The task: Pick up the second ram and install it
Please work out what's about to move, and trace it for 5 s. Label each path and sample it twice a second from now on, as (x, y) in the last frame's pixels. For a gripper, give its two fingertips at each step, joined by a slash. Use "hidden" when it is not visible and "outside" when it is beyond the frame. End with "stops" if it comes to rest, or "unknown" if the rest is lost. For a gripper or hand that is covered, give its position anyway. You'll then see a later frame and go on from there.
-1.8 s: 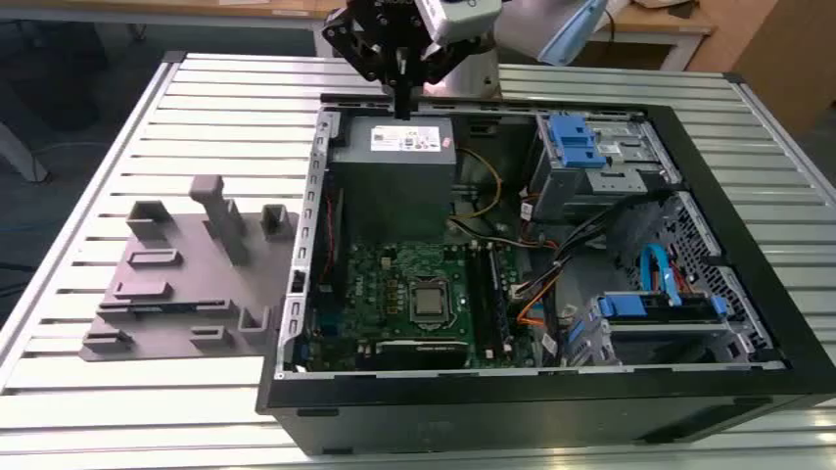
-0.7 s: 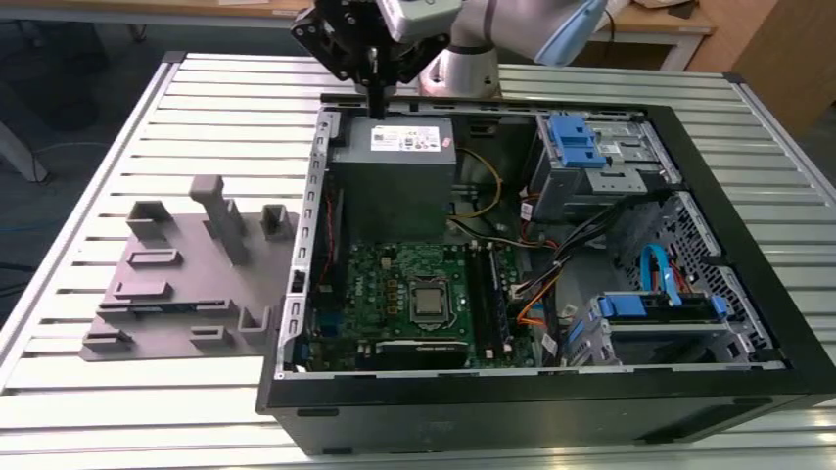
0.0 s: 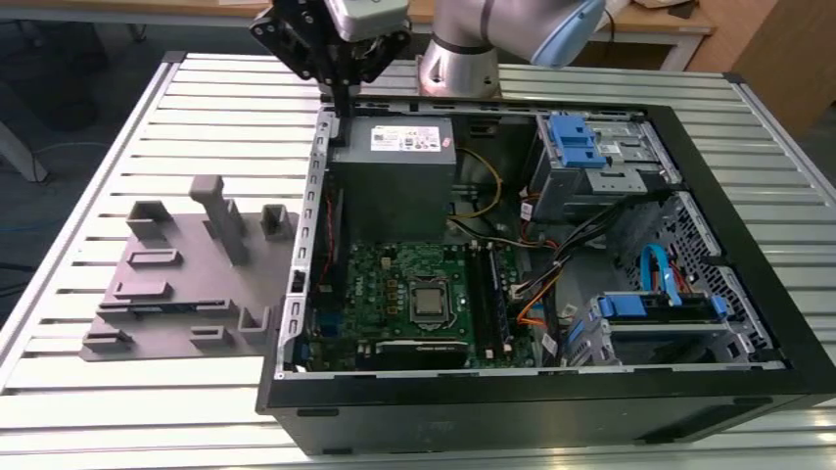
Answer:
gripper: (348, 114)/(348, 114) (327, 113)/(327, 113) (303, 113)/(303, 113) (279, 113)/(279, 113) (258, 114)/(258, 114) (239, 115)/(239, 115) (222, 116)/(222, 116) (203, 118)/(203, 118) (183, 123)/(183, 123) (171, 134)/(171, 134) (168, 150)/(168, 150)

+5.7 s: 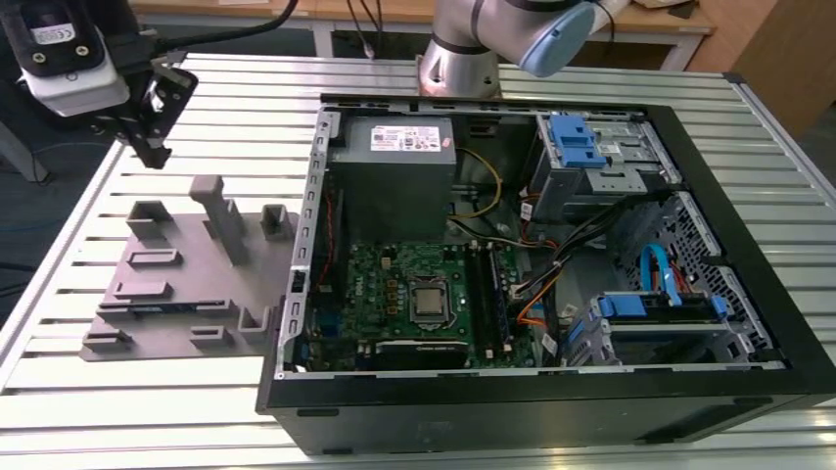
gripper: (160, 162)/(160, 162) (157, 171)/(157, 171) (152, 183)/(152, 183) (147, 198)/(147, 198) (145, 208)/(145, 208) (144, 217)/(144, 217) (144, 223)/(144, 223) (145, 230)/(145, 230) (145, 235)/(145, 235) (145, 241)/(145, 241) (145, 246)/(145, 246)

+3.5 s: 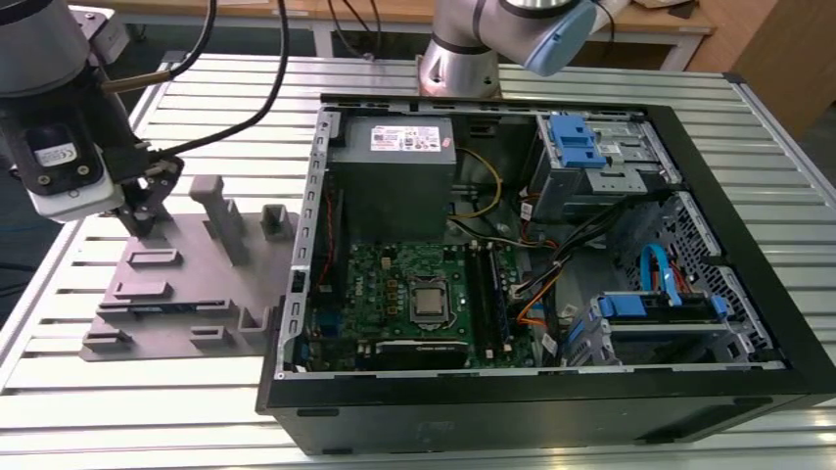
gripper: (145, 230)/(145, 230) (145, 235)/(145, 235) (145, 241)/(145, 241) (145, 246)/(145, 246) (146, 251)/(146, 251) (146, 257)/(146, 257) (145, 262)/(145, 262) (144, 269)/(144, 269) (143, 276)/(143, 276) (141, 283)/(141, 283) (141, 289)/(141, 289)

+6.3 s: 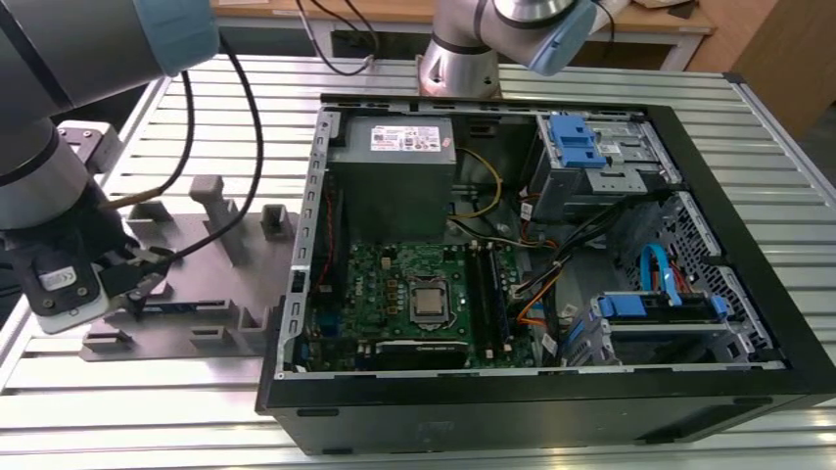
gripper: (138, 304)/(138, 304) (137, 310)/(137, 310) (139, 315)/(139, 315) (140, 312)/(140, 312) (153, 310)/(153, 310) (161, 308)/(161, 308) stops

